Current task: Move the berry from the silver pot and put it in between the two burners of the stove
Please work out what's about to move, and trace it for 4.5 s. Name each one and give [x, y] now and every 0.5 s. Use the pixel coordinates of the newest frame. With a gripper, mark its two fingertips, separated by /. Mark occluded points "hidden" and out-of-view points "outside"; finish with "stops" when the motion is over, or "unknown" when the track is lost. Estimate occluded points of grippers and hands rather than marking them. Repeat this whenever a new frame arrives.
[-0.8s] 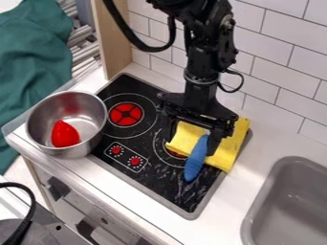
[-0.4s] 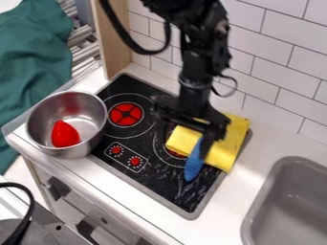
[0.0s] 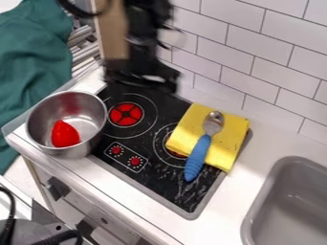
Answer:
red toy strawberry: [65, 135] [67, 135] [80, 137] [78, 126] [73, 102] [94, 77] [128, 91] [162, 105] [168, 107] [168, 107]
black robot gripper: [115, 104]/[156, 113] [59, 111]/[100, 112] [57, 134]/[96, 133] [62, 135]/[95, 130] [55, 109]/[91, 110] [76, 84]/[113, 87] [110, 97]/[145, 102] [145, 109]/[178, 117] [159, 96]/[193, 105] [166, 79]/[202, 90]

